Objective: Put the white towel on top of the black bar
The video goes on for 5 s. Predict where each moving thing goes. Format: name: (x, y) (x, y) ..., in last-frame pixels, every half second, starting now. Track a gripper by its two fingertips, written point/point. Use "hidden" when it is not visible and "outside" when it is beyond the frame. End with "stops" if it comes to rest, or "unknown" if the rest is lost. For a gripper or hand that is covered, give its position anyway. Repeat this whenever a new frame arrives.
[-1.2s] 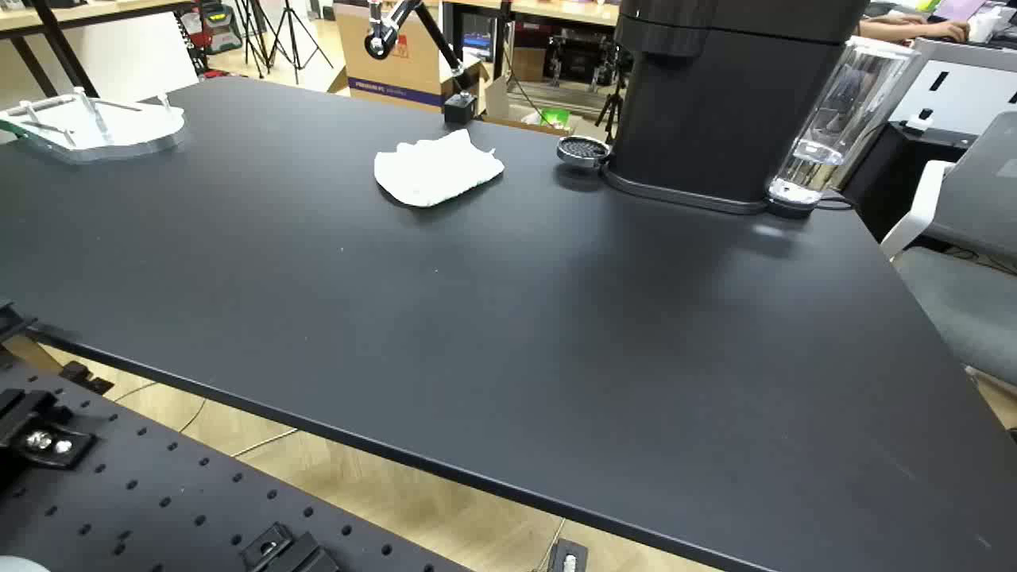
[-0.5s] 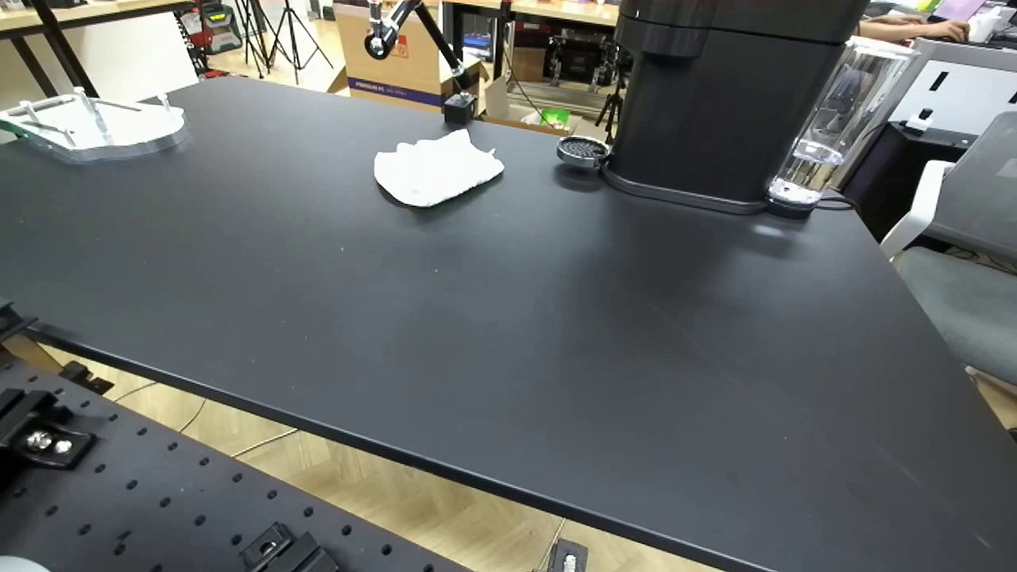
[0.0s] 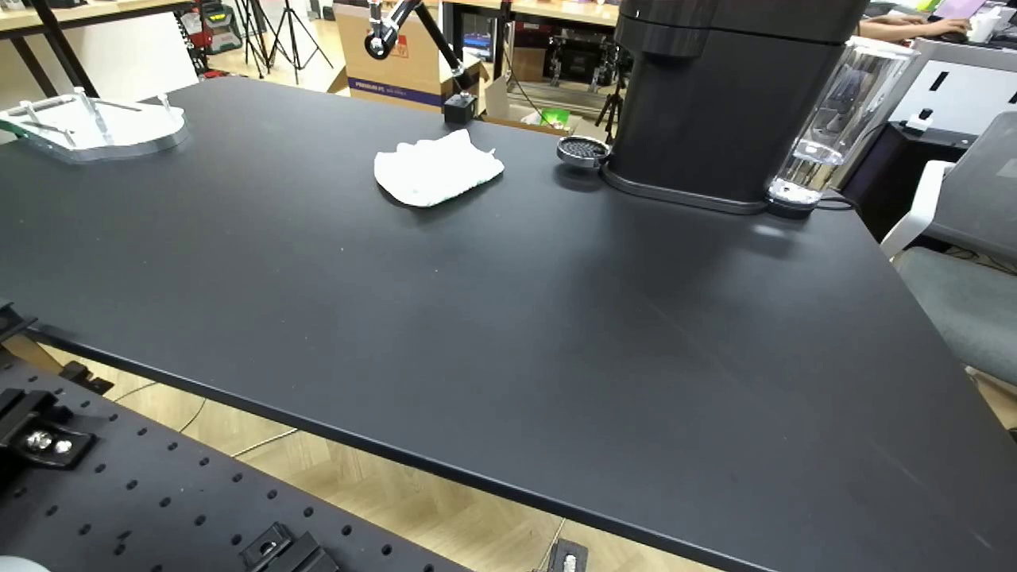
white patterned towel: (435, 168) (435, 168) (435, 168) (435, 168) (435, 168) (435, 168) (435, 169) (435, 169) (438, 166) (447, 151) (453, 116)
black two-finger gripper: outside outside (404, 64)/(495, 59) (394, 81)/(481, 75) (401, 130)/(472, 118) (421, 159)/(486, 144) (421, 173)/(479, 159) (421, 184)/(465, 175) (425, 181)/(455, 177) (438, 139)/(456, 136) (447, 114)/(456, 111)

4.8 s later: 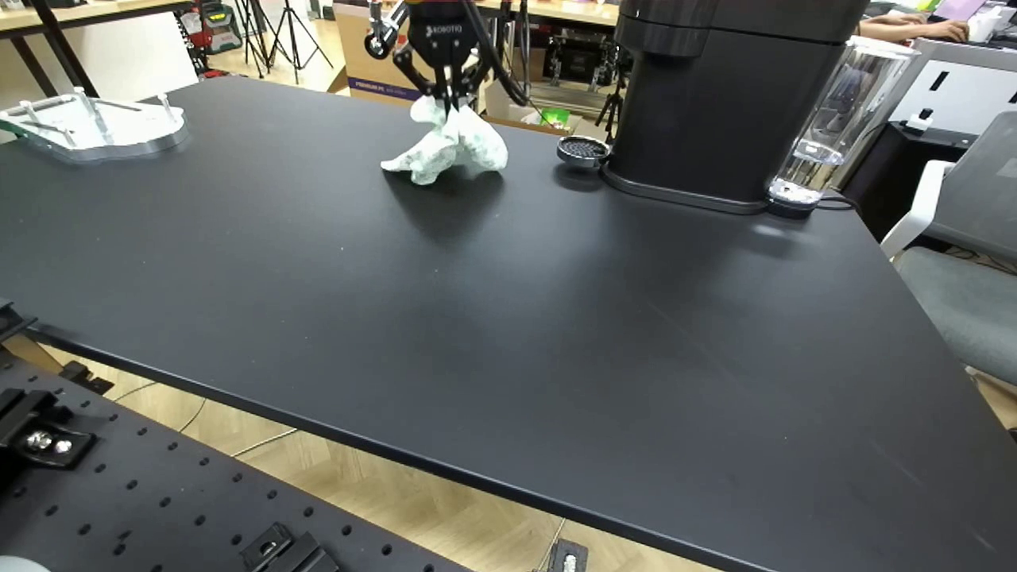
white patterned towel: (453, 141) (454, 78) (434, 32) (413, 16) (406, 33) (400, 46) (399, 50) (398, 50) (396, 48) (397, 53) (394, 60)

